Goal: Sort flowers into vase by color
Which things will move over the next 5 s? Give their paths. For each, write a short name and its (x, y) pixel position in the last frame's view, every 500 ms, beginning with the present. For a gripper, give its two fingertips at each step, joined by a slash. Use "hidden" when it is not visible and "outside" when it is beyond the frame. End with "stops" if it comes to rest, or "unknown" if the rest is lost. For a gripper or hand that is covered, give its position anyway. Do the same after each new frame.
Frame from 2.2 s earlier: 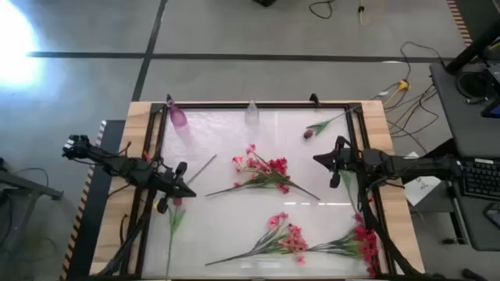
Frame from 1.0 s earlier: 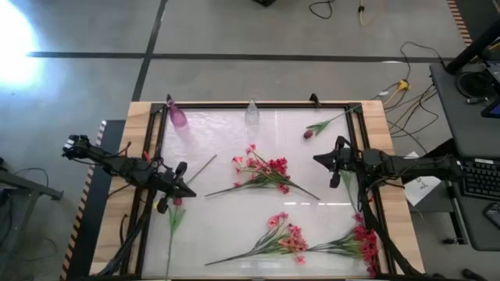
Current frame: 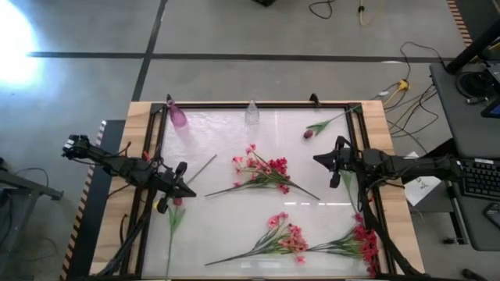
robot's right gripper: (312, 159)/(312, 159) (312, 158)/(312, 158) (308, 165)/(308, 165) (310, 179)/(311, 177) (295, 188)/(297, 181) (293, 188)/(295, 184) stops

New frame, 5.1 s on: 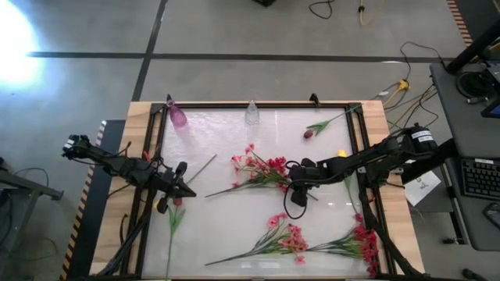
pink flower bunch: (266, 170) (267, 174) (269, 178) (262, 176) (230, 82) (243, 53) (246, 48) (245, 53) (244, 64) (242, 76) (241, 81)
red flower bunch: (256, 177) (257, 181) (257, 184) (259, 188) stops
robot's left gripper: (196, 196)/(196, 196) (196, 196)/(196, 196) (196, 196)/(196, 196) (198, 190)/(198, 190) (185, 173)/(185, 173) (187, 156)/(187, 156) (193, 154)/(193, 154) (207, 162)/(207, 162) (208, 165)/(208, 166) (212, 169)/(214, 176) (237, 183)/(238, 191)
robot's right gripper: (290, 186)/(291, 183) (289, 184)/(290, 182) (289, 185)/(290, 184) (288, 186)/(288, 185) (252, 109)/(252, 109) (251, 75)/(251, 75) (251, 75)/(252, 75) (248, 79)/(249, 79) (245, 90)/(247, 88) (254, 101)/(258, 94) (273, 141)/(277, 131)

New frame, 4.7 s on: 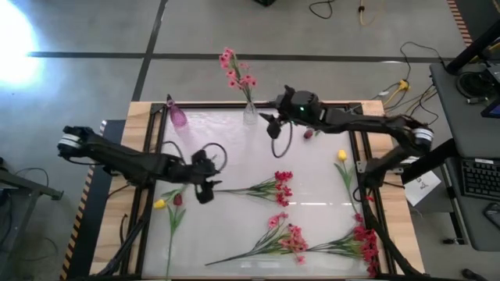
pink flower bunch: (267, 243) (267, 243) (267, 243) (267, 242) (267, 241) (271, 225) (280, 189) (276, 158) (276, 144) (284, 140) (294, 120)
robot's left gripper: (220, 175)/(222, 182) (245, 189)/(246, 197) (253, 206)/(253, 217) (249, 240)/(249, 252) (249, 246)/(249, 256) (250, 236)/(250, 236) (264, 196)/(264, 196) (258, 177)/(258, 177) (260, 166)/(260, 166) (269, 164)/(269, 164) (260, 153)/(261, 160)
robot's right gripper: (260, 113)/(265, 104) (284, 162)/(287, 152) (295, 198)/(297, 186) (302, 219)/(303, 207) (303, 235)/(304, 223) (314, 239)/(315, 229) (311, 240)/(312, 229) (269, 190)/(272, 178) (259, 168)/(259, 157) (258, 156)/(259, 151) (267, 129)/(267, 129)

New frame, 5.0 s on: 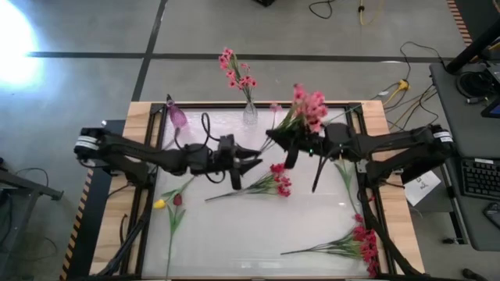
pink flower bunch: (294, 120) (295, 76) (276, 69) (263, 72) (254, 86) (252, 92) stops
yellow tulip: (182, 187) (182, 187) (182, 187) (182, 187) (182, 187) (182, 187) (182, 187) (182, 187) (182, 187) (184, 185) (193, 177)
dark red tulip: (173, 229) (173, 229) (173, 229) (173, 229) (173, 229) (173, 229) (174, 229) (176, 229) (182, 229) stops
robot's left gripper: (260, 153)/(261, 160) (215, 144)/(220, 150) (205, 152)/(210, 157) (205, 151)/(211, 156) (201, 156)/(206, 162) (188, 176)/(194, 183) (173, 189)/(179, 194) (176, 191)/(181, 195) (179, 183)/(184, 190) (175, 184)/(183, 190) (174, 190)/(179, 194)
robot's right gripper: (267, 129)/(267, 129) (272, 80)/(272, 80) (255, 71)/(255, 71) (250, 79)/(250, 79) (243, 92)/(244, 91) (250, 102)/(256, 93) (261, 118)/(266, 105) (271, 127)/(275, 114) (274, 127)/(278, 114) stops

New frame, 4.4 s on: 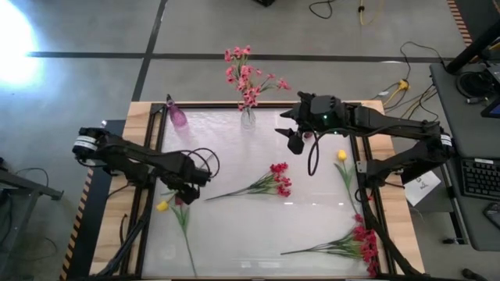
yellow tulip: (182, 187) (191, 179) (200, 170) (215, 169) (243, 180) (258, 193) (251, 197) (253, 183) (268, 139) (295, 84) (284, 66)
robot's left gripper: (172, 186)/(179, 193) (174, 188)/(180, 193) (180, 190)/(181, 190) (217, 157)/(217, 157) (248, 164)/(248, 164) (253, 189)/(253, 189) (243, 191)/(243, 191) (233, 192)/(233, 193) (196, 168)/(196, 178) (210, 161)/(213, 169) (217, 143)/(223, 151)
robot's right gripper: (276, 129)/(280, 116) (276, 129)/(280, 116) (283, 128)/(287, 115) (300, 147)/(302, 135) (286, 176)/(288, 167) (261, 194)/(264, 187) (244, 200)/(247, 197) (243, 193)/(243, 193) (249, 145)/(249, 145) (287, 88)/(287, 88) (296, 28)/(296, 28)

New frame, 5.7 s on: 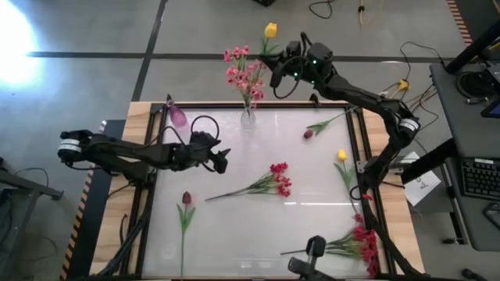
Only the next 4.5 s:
pink flower bunch: (241, 80) (241, 80) (240, 80) (240, 80) (243, 81) (246, 83) (249, 85) stops
pink flower bunch: (249, 90) (248, 91) (246, 91) (240, 91) (236, 91) (233, 92) stops
yellow tulip: (263, 58) (260, 71) (256, 82) (255, 88) (250, 93) (246, 100) (248, 106) stops
robot's left gripper: (221, 141)/(229, 149) (219, 136)/(228, 144) (217, 137)/(225, 146) (216, 134)/(224, 143) (220, 126)/(227, 134) (220, 116)/(228, 124) (211, 116)/(219, 124) (204, 130)/(210, 139) (210, 149)/(215, 158) (215, 165)/(218, 176)
robot's right gripper: (260, 56)/(260, 56) (257, 66)/(257, 66) (254, 77)/(254, 77) (254, 82)/(254, 82) (249, 85)/(249, 85) (245, 98)/(245, 98) (248, 109)/(250, 101) (271, 114)/(276, 103) (298, 147)/(306, 139) (333, 178)/(343, 173)

